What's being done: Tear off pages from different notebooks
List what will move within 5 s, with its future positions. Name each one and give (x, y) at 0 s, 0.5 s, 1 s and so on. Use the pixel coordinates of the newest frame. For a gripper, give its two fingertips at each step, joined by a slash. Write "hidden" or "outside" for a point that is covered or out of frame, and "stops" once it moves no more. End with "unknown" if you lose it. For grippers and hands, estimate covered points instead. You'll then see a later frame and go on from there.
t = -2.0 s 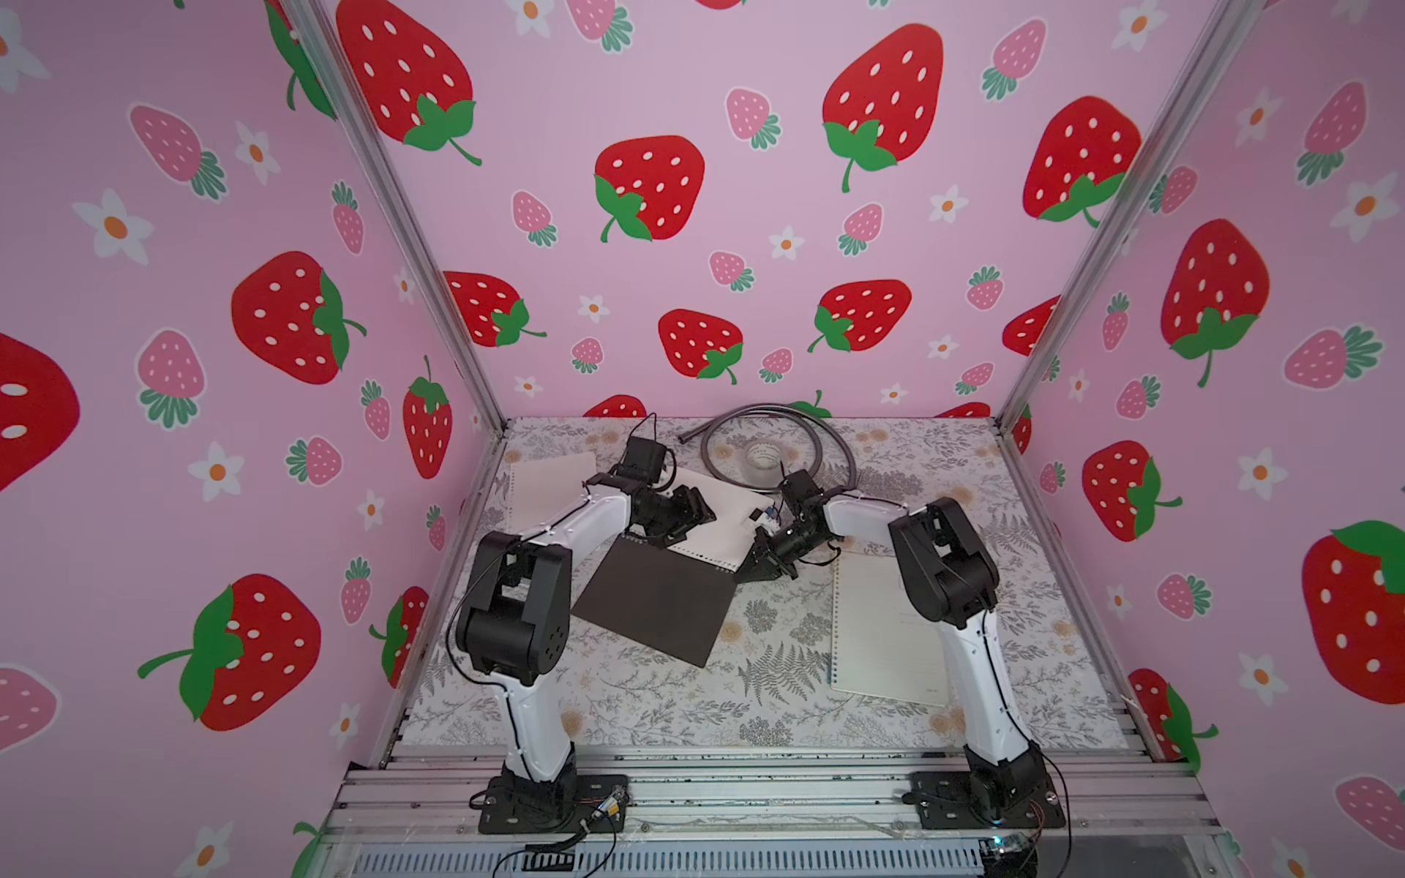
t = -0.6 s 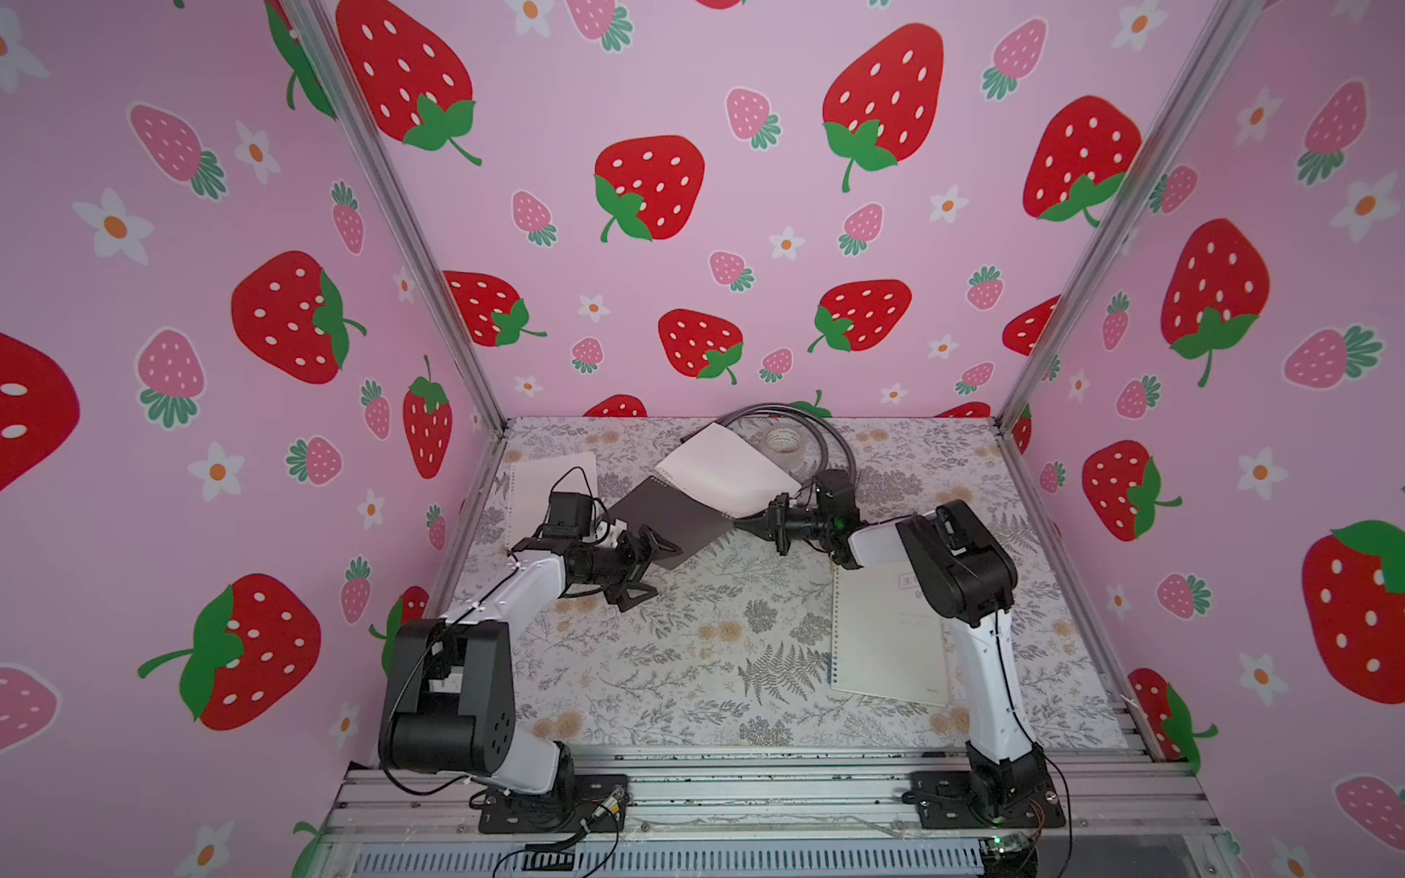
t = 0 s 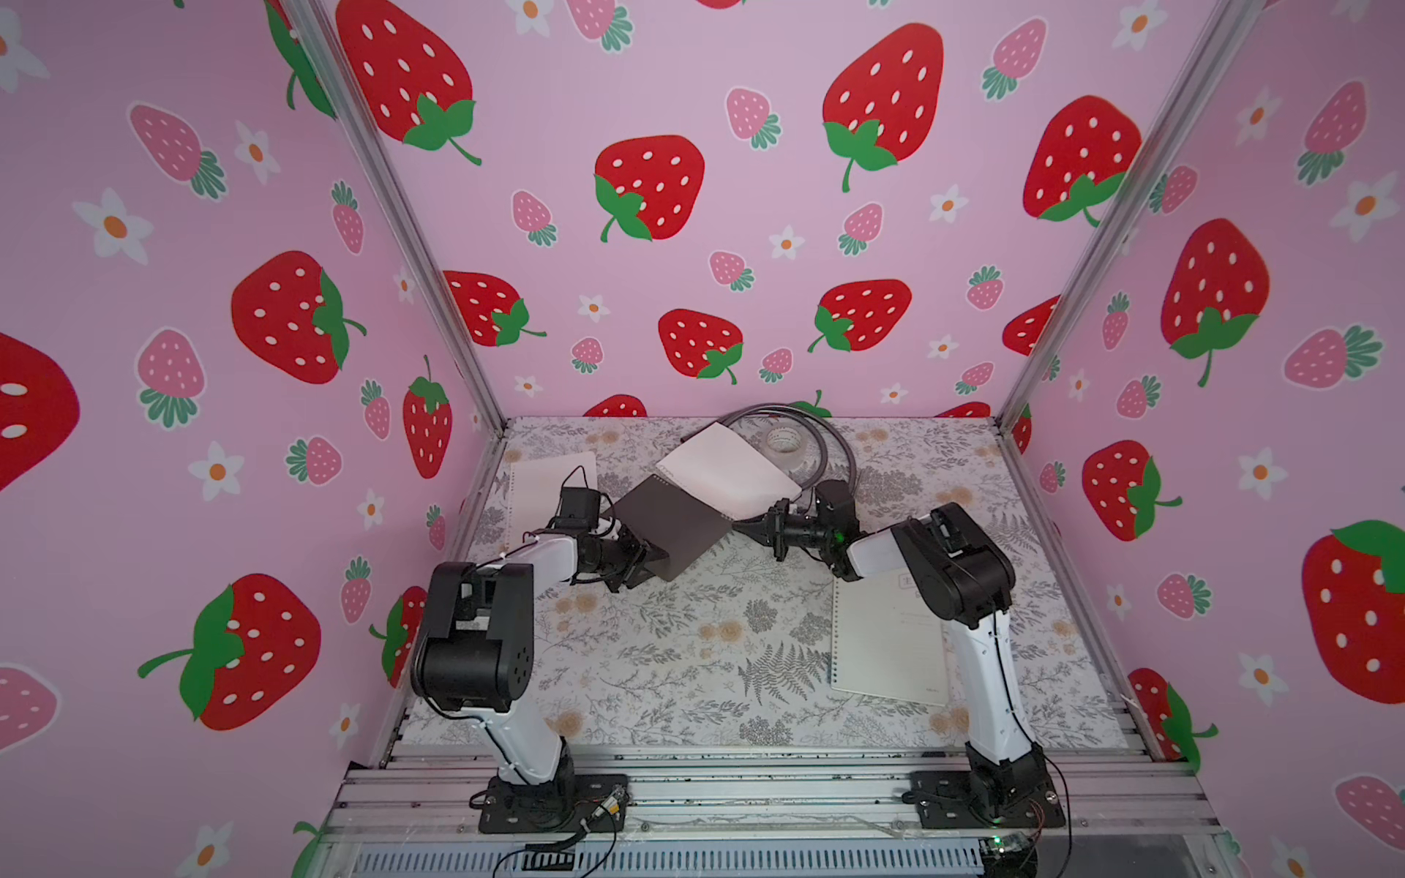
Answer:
dark-covered spiral notebook: (700, 500) (707, 503) (685, 514) (699, 532) (697, 540) (686, 540) (682, 541) (681, 541) (679, 542) stops
cream spiral notebook with clear cover: (889, 628) (889, 628) (889, 628) (889, 628) (889, 628) (889, 628) (889, 628) (889, 628) (879, 625) (827, 612) (785, 600)
robot's left gripper: (657, 570)/(667, 554) (659, 547)/(660, 547) (635, 534)/(636, 534) (653, 548)/(654, 548) (682, 522)/(686, 521) (695, 540)/(713, 539) (677, 528)/(716, 526) (663, 455)/(715, 449) (650, 532)/(699, 525) (668, 518)/(716, 511) (696, 562)/(736, 558)
robot's right gripper: (733, 532)/(733, 532) (734, 539)/(735, 542) (762, 544)/(773, 572) (768, 517)/(773, 523) (759, 541)/(760, 541) (746, 553)/(747, 554) (770, 542)/(783, 547) (797, 522)/(819, 528) (940, 586)/(958, 605) (895, 596)/(912, 612) (812, 549)/(829, 559)

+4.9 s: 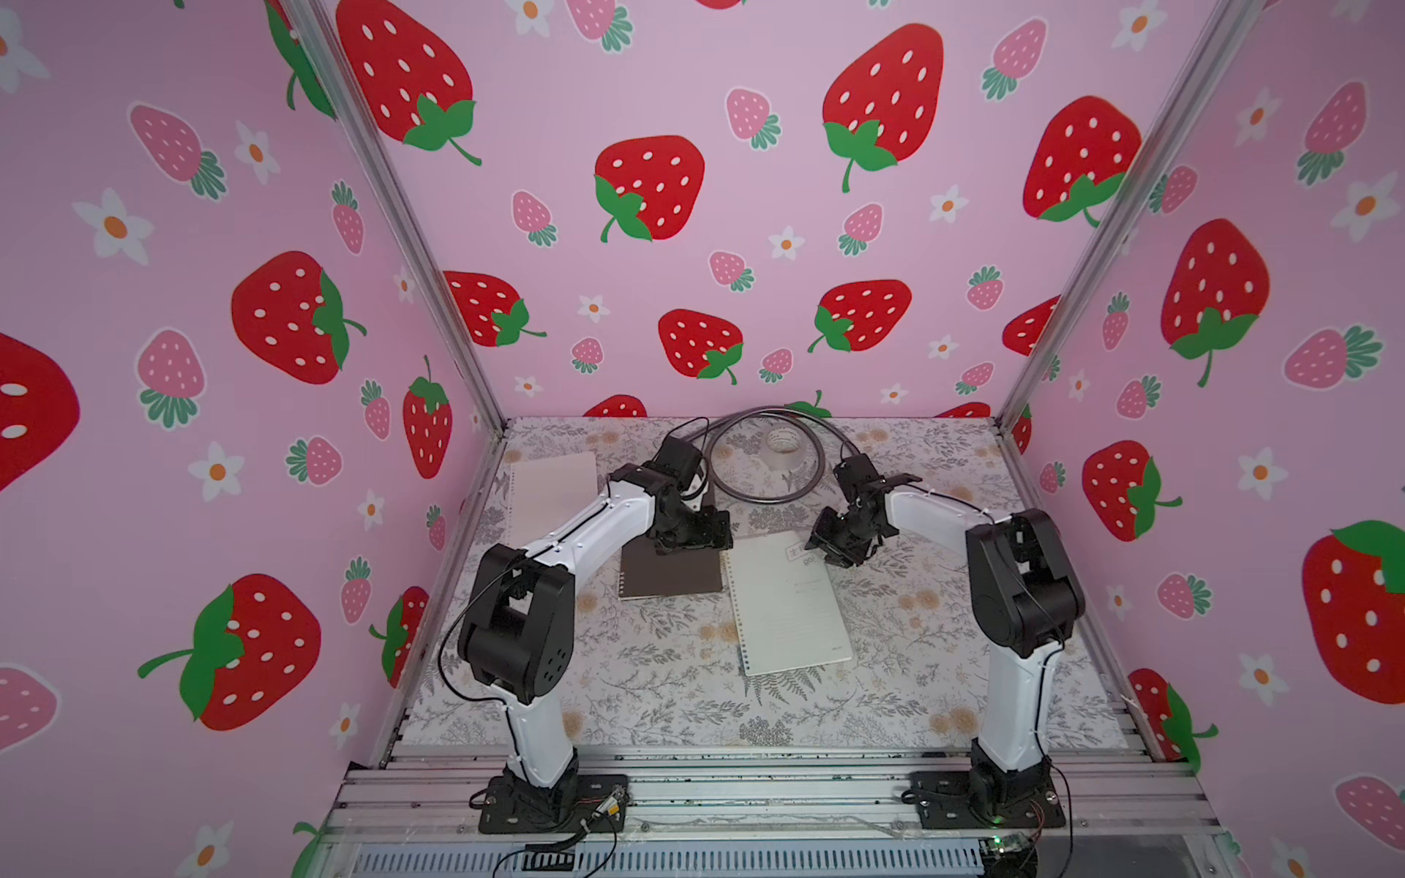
cream spiral notebook with clear cover: (786, 601) (782, 599) (778, 599) (773, 599) (773, 597) (773, 599) (773, 602) (772, 604) (775, 604) (794, 604) (821, 604)
robot's left gripper: (690, 548)/(733, 544) (713, 579)/(745, 575) (723, 593)/(748, 591) (721, 594)/(747, 592) (720, 593)/(746, 592) (723, 566)/(753, 564) (711, 587)/(743, 585) (668, 538)/(701, 531) (577, 546)/(611, 527) (580, 557)/(613, 537) (697, 569)/(716, 566)
robot's right gripper: (817, 554)/(833, 564) (814, 574)/(832, 583) (803, 565)/(821, 573) (789, 560)/(804, 567) (770, 560)/(773, 561) (774, 560)/(775, 560) (787, 580)/(791, 582) (737, 533)/(747, 535) (669, 546)/(685, 549) (682, 558)/(709, 560) (810, 537)/(844, 547)

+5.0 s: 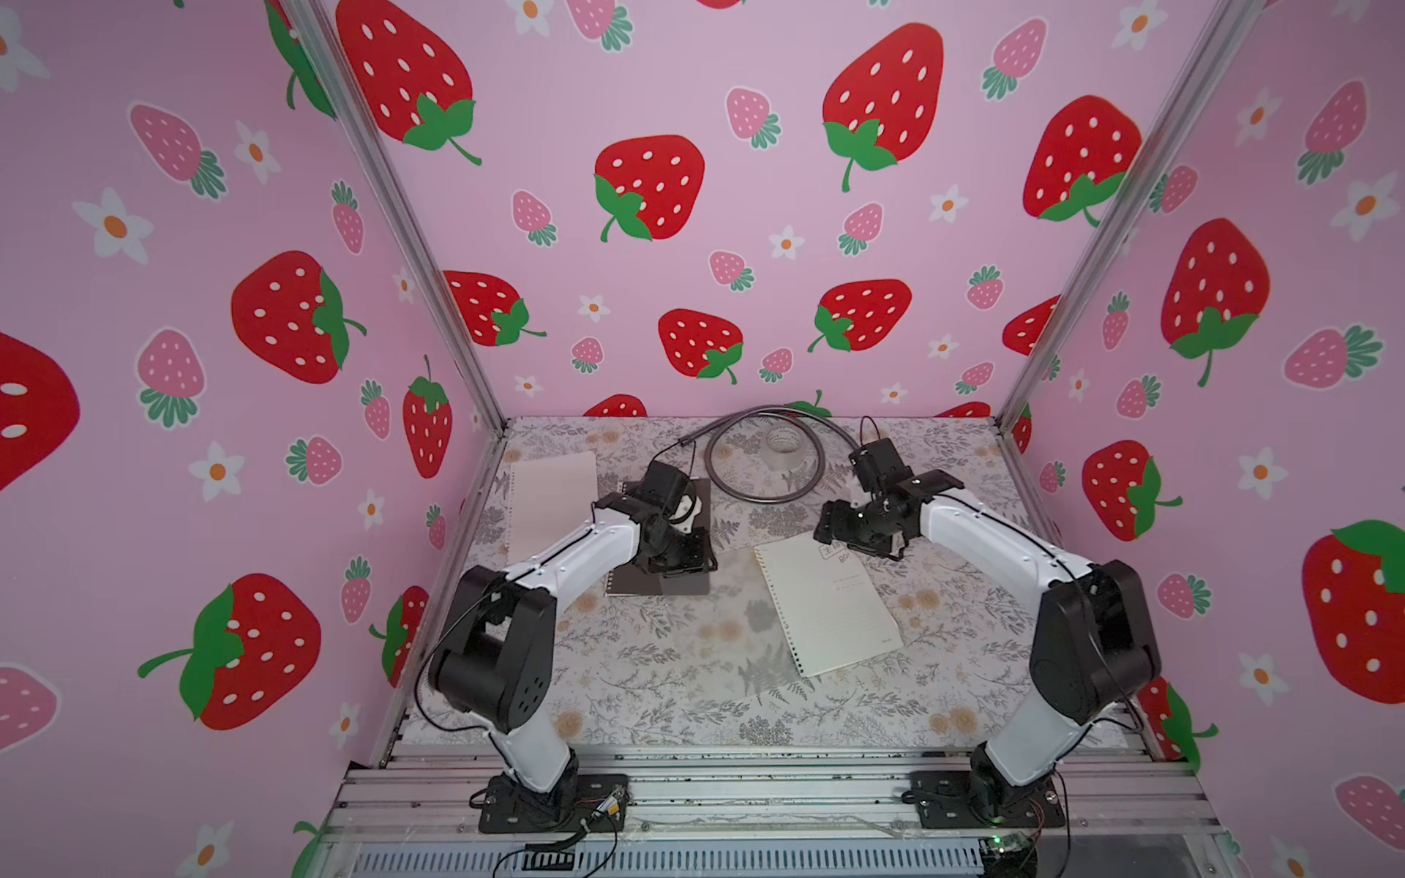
cream spiral notebook with clear cover: (821, 604) (821, 603) (821, 602) (821, 601) (821, 601) (811, 601) (795, 600) (786, 594) (765, 593) (751, 595) (751, 599)
robot's left gripper: (697, 569)/(716, 566) (723, 591)/(725, 591) (721, 603)/(722, 603) (721, 603)/(722, 603) (720, 603)/(721, 603) (719, 603)/(720, 603) (719, 603)/(720, 604) (714, 588)/(715, 588) (619, 521)/(620, 521) (616, 541)/(618, 540) (704, 579)/(705, 579)
robot's right gripper: (810, 537)/(844, 547) (854, 591)/(887, 610) (844, 585)/(874, 603) (848, 573)/(880, 588) (842, 578)/(873, 594) (834, 579)/(864, 593) (808, 569)/(835, 580) (771, 569)/(789, 576) (710, 559)/(723, 564) (683, 576)/(701, 587) (745, 550)/(770, 555)

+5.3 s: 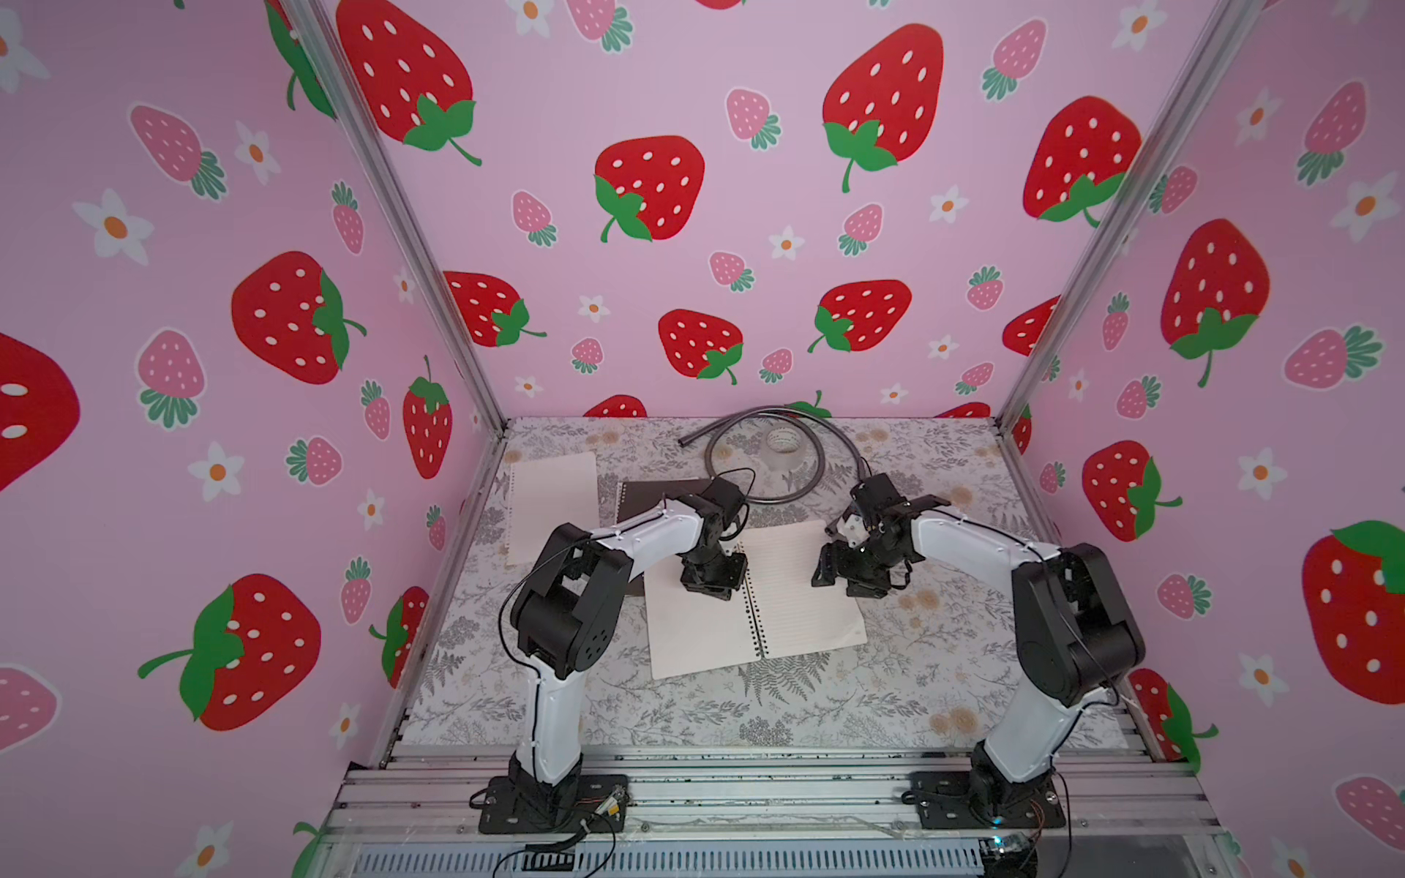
robot's right gripper: (810, 583)/(841, 594) (828, 588)/(861, 597) (819, 589)/(850, 598) (819, 594)/(850, 602) (807, 583)/(838, 590) (806, 591)/(837, 595) (820, 602)/(832, 604) (812, 601)/(825, 602) (846, 595)/(875, 599) (837, 608)/(865, 614) (834, 604)/(862, 611)

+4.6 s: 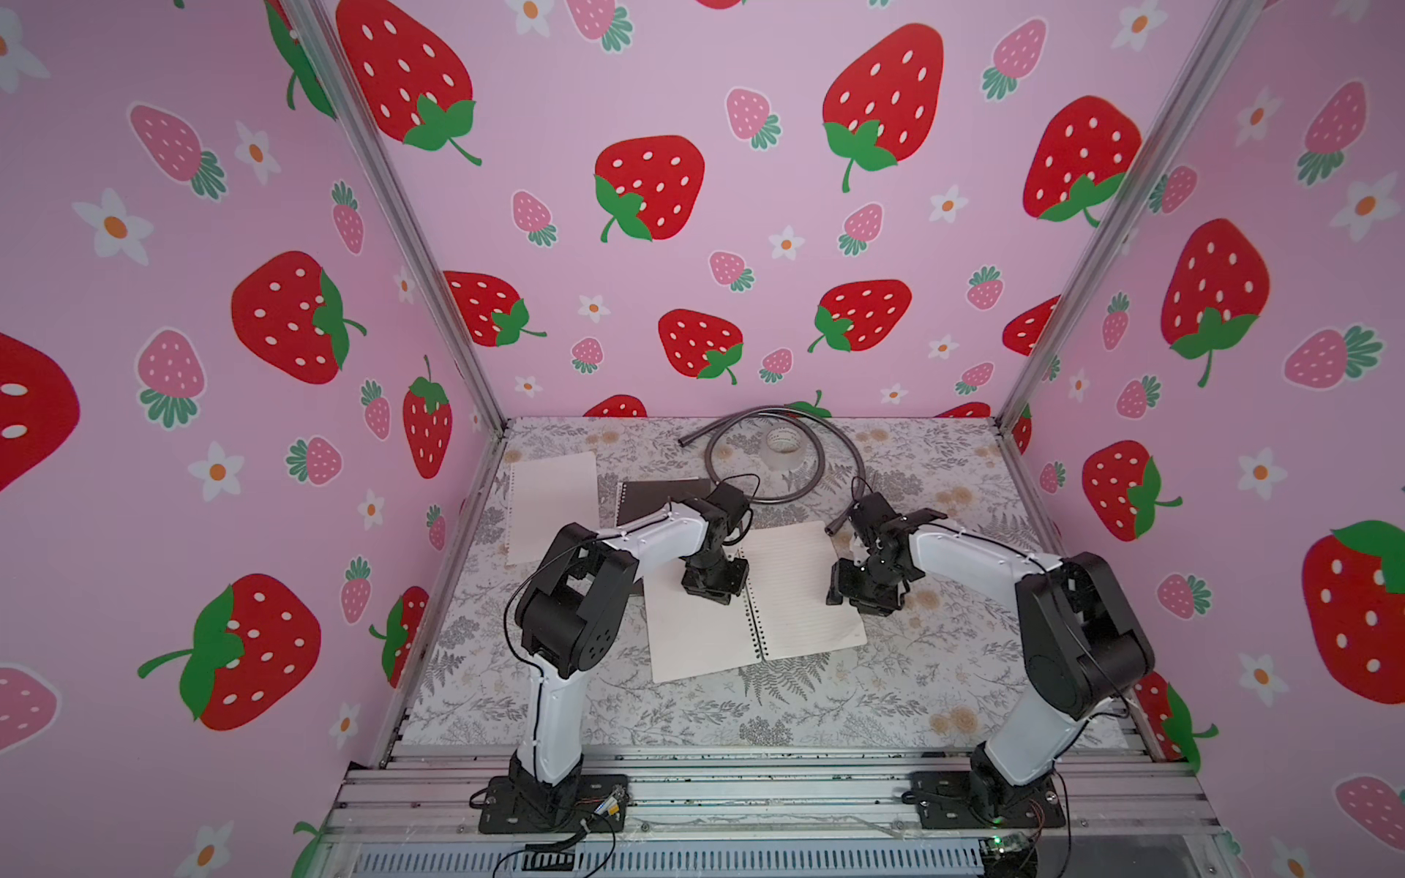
robot's left gripper: (728, 602)/(730, 602) (728, 601)/(729, 602) (728, 601)/(729, 602) (728, 602)/(729, 602) (728, 602)/(729, 602) (728, 602)/(729, 602) (728, 602)/(729, 602) (728, 602)/(729, 602) (736, 537)/(737, 537) (728, 518)/(751, 511) (731, 525)/(754, 516)
robot's right gripper: (837, 608)/(865, 614) (834, 604)/(861, 610) (830, 606)/(850, 611) (831, 613)/(846, 617) (835, 609)/(850, 611) (837, 592)/(849, 593) (845, 583)/(845, 583) (846, 568)/(846, 568) (823, 575)/(823, 575) stops

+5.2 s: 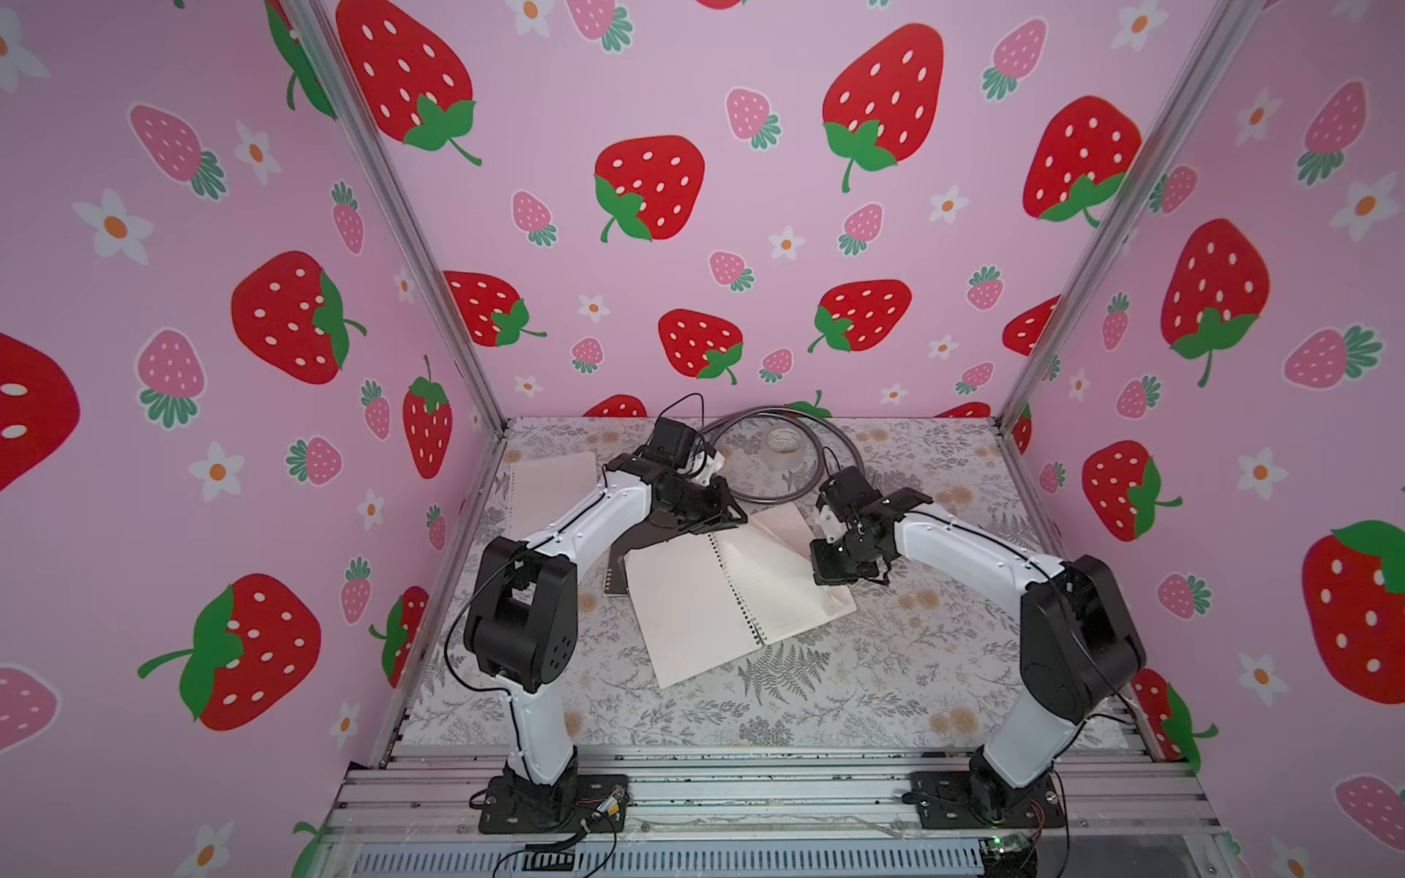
robot's left gripper: (740, 522)/(748, 519) (742, 535)/(743, 535) (742, 532)/(743, 532) (741, 518)/(743, 518) (738, 514)/(739, 514) (713, 522)/(745, 515) (679, 537)/(727, 538) (700, 560)/(745, 574) (722, 574)/(764, 599) (723, 568)/(763, 592) (741, 578)/(742, 579)
robot's right gripper: (816, 581)/(816, 581) (798, 575)/(833, 569) (762, 568)/(795, 551) (775, 588)/(807, 567) (808, 599)/(823, 593) (790, 579)/(790, 579) (782, 578)/(782, 578) (764, 569)/(764, 569) (754, 558)/(754, 558) (753, 544)/(753, 544) (753, 549)/(758, 558)

